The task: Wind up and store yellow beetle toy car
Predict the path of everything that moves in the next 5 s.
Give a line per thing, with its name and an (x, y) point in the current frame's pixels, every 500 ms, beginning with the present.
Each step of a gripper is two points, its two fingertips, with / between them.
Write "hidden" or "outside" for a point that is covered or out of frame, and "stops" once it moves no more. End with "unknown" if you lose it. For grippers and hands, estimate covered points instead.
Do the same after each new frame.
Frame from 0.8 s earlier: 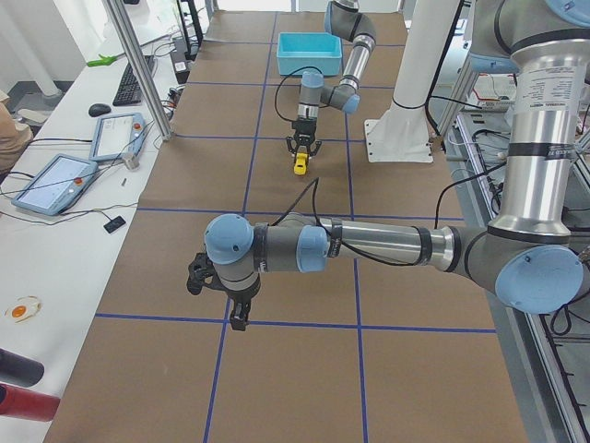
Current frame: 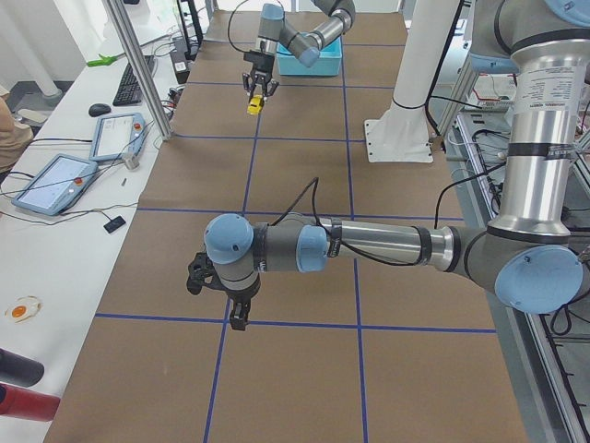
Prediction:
yellow beetle toy car: (255, 105) (271, 78) (288, 51) (299, 34) (302, 38) (304, 42) (305, 47) (304, 52) (303, 54) stops
robot's right gripper: (261, 103)/(251, 100) (276, 62)/(266, 60) (294, 44)/(285, 43) (309, 35)/(301, 35) (313, 40)/(305, 39) (311, 45)/(303, 45) (310, 52)/(302, 52) (311, 58)/(304, 58) (318, 55)/(302, 56) (317, 40)/(300, 38) (303, 14)/(288, 9)

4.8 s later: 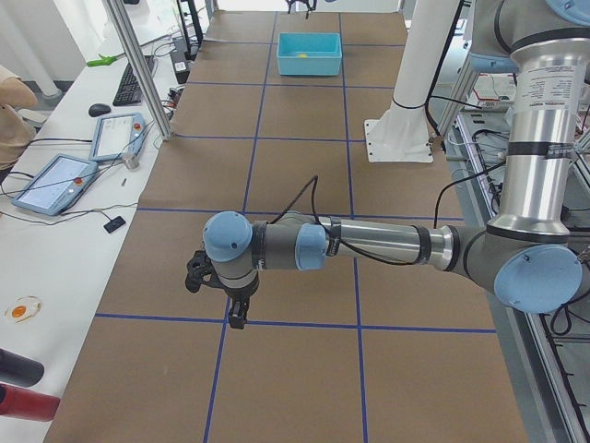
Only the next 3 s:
robot's right gripper: (307, 22)/(291, 17) (296, 7)/(285, 0) (292, 7)/(289, 1) (297, 10)/(296, 3) stops

